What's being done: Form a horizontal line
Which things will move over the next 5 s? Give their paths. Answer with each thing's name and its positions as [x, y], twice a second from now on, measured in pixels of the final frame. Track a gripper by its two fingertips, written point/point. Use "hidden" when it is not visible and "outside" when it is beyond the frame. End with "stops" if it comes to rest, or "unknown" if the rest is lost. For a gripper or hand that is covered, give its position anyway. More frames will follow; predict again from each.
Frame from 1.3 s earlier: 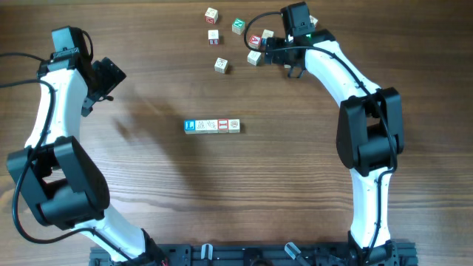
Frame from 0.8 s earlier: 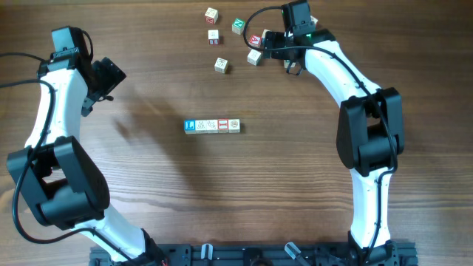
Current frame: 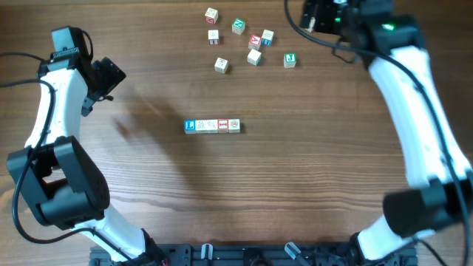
robot's left gripper: [91, 105]/[117, 81] [91, 105]/[117, 81] [91, 105]/[117, 81] [91, 105]/[117, 81] [91, 105]/[117, 81] [91, 105]/[117, 81] [91, 105]/[117, 81] [20, 81]/[54, 44] [100, 200]/[129, 170] [93, 157]/[120, 134] [104, 151]/[132, 134]
robot's right gripper: [306, 8]/[347, 13] [350, 85]/[396, 90] [344, 127]/[387, 126] [338, 137]/[380, 133] stops

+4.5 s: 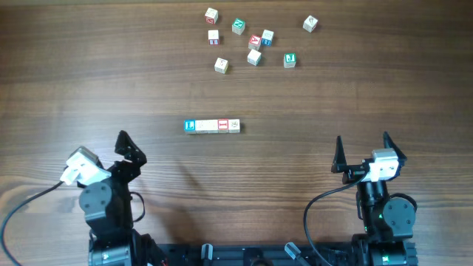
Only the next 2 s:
robot's left gripper: [95, 156]/[122, 134] [104, 151]/[133, 135] stops

